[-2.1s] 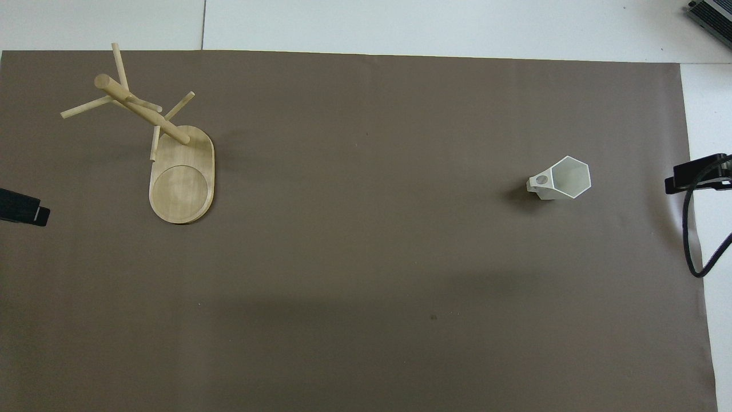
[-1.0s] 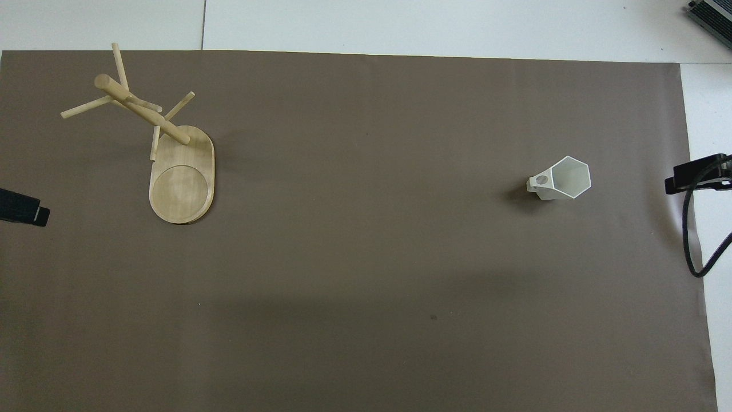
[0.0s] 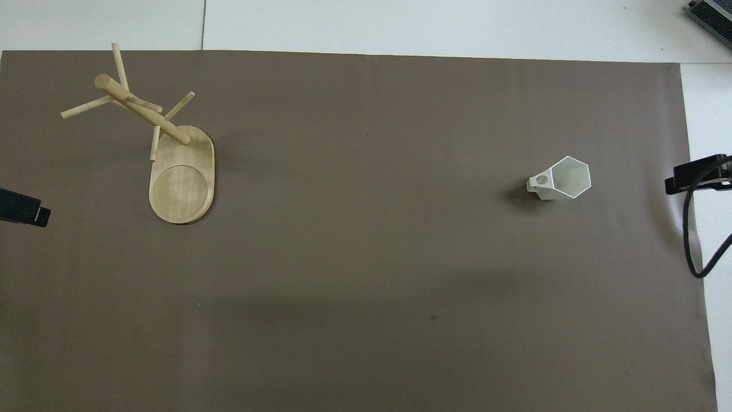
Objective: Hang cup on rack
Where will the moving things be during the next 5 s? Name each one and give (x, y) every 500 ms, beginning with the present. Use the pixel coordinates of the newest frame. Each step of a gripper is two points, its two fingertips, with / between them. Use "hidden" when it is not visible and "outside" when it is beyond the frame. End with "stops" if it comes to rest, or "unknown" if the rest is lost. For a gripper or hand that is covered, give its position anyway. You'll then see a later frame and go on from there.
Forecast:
robot's right gripper: outside/(670, 187) outside/(671, 188) outside/(671, 189) outside/(671, 189) outside/(671, 189) outside/(678, 189) outside/(674, 189) outside/(674, 189) outside/(672, 190) (696, 177)/(640, 176) (648, 173)/(602, 170)

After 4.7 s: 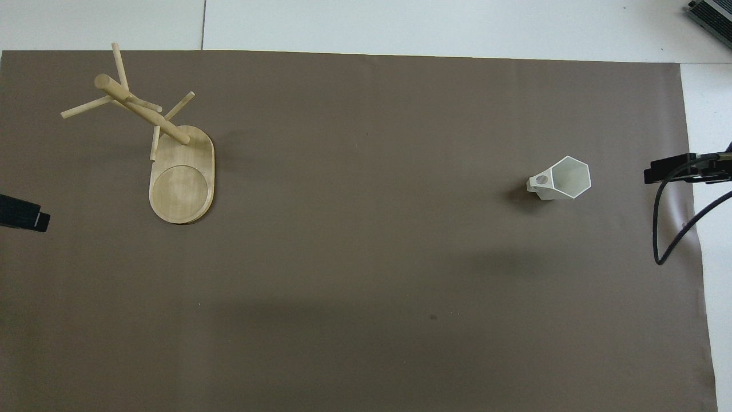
white hexagonal cup: (560, 179) (560, 179) (560, 179) (560, 179) (560, 179) (560, 179) (560, 179) (552, 172) (494, 149) (434, 125) (350, 151)
robot's left gripper: (39, 223)/outside (43, 228)/outside (43, 228)/outside (46, 228)/outside (48, 229)/outside (49, 230)/outside (48, 230)/outside (46, 230)/outside (38, 228)/outside (45, 226)/outside (71, 216)/(15, 236)
robot's right gripper: (682, 176)/(629, 175) (639, 169)/(593, 167) (622, 169)/(579, 167) (612, 175)/(571, 172) (607, 177)/(570, 174) (592, 177)/(576, 175) (579, 176)/(577, 175) (573, 172)/(571, 172) (552, 140)/(551, 140) (465, 128)/(463, 127) (383, 159)/(381, 158)

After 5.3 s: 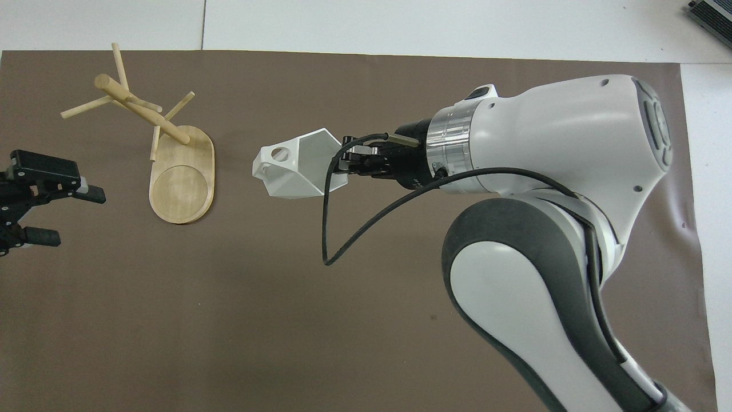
white hexagonal cup: (301, 164) (247, 163) (219, 162) (211, 162) (211, 164) (212, 163) (211, 164) (206, 167) stops
robot's left gripper: (95, 199)/(49, 236) (126, 175)/(102, 236) (108, 128)/(109, 192) (145, 126)/(145, 185) (177, 131)/(174, 191) (184, 133)/(181, 193) (191, 137)/(186, 197) (194, 146)/(186, 209) (196, 149)/(187, 212) (194, 151)/(186, 211) (195, 156)/(190, 202)
robot's right gripper: (342, 167)/(340, 166) (269, 167)/(267, 166) (255, 166)/(253, 165) (252, 170)/(250, 169) (254, 171)/(251, 170) (256, 168)/(254, 167) (258, 166)/(255, 165) (247, 172)/(244, 171) stops

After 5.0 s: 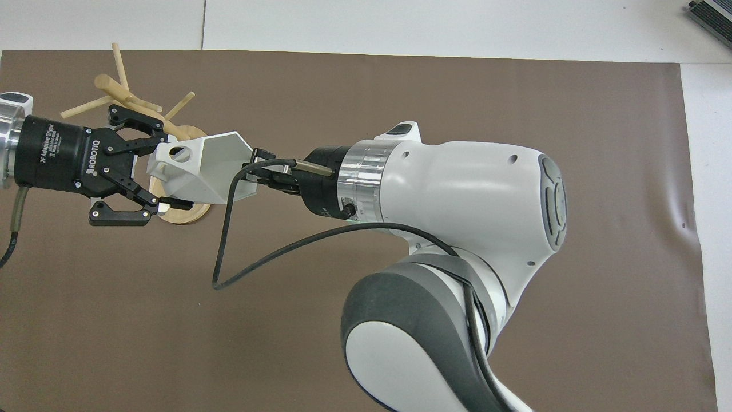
white hexagonal cup: (205, 168) (202, 169) (200, 168) (199, 165) (196, 142) (199, 130) (196, 126) (194, 123) (187, 120) (183, 120) (174, 119)
robot's left gripper: (195, 156)/(190, 202) (193, 157)/(188, 203) (190, 156)/(186, 202) (184, 146)/(185, 190) (181, 144)/(190, 179) (180, 143)/(196, 169) (175, 144)/(197, 159) (177, 145)/(200, 153) (170, 142)/(195, 148) (168, 143)/(193, 146) (161, 144)/(185, 144)
robot's right gripper: (247, 173)/(244, 172) (246, 174)/(242, 172) (260, 178)/(231, 167) (278, 182)/(224, 162) (305, 161)/(256, 136) (422, 131)/(378, 112) (524, 131)/(478, 127) (586, 141)/(536, 141) (631, 144)/(580, 140) (644, 150)/(591, 145) (670, 169)/(614, 162)

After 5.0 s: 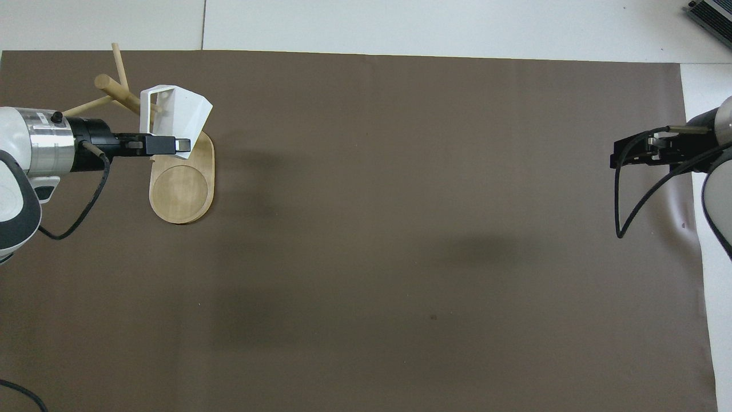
white hexagonal cup: (175, 119) (164, 117) (160, 117) (163, 122) (164, 124) (165, 124) (164, 124) (159, 123) (159, 120) (161, 113) (162, 109)
robot's left gripper: (162, 144)/(186, 144) (151, 142)/(175, 141) (148, 142)/(172, 141) (151, 147)/(175, 146) (151, 147)/(175, 146) (151, 147)/(175, 147) (149, 147)/(173, 147) (144, 147)/(168, 146) (143, 147)/(168, 146) (137, 148)/(170, 147) (133, 158)/(167, 166)
robot's right gripper: (667, 167)/(611, 161) (693, 188)/(633, 181) (701, 199)/(640, 191) (725, 199)/(663, 192) (721, 196)/(660, 190) (722, 192)/(660, 186) stops

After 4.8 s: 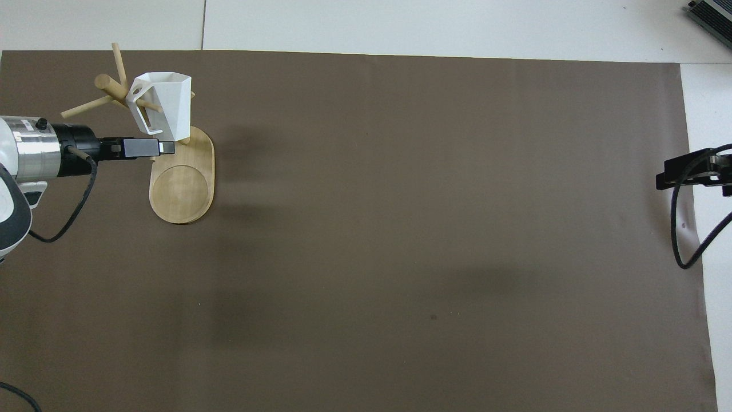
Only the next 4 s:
robot's left gripper: (137, 154)/(170, 157) (127, 161)/(161, 180) (105, 155)/(135, 193) (94, 138)/(109, 192) (98, 140)/(85, 197) (92, 151)/(54, 195) (77, 165)/(19, 184) (48, 186)/outside (51, 192)/outside

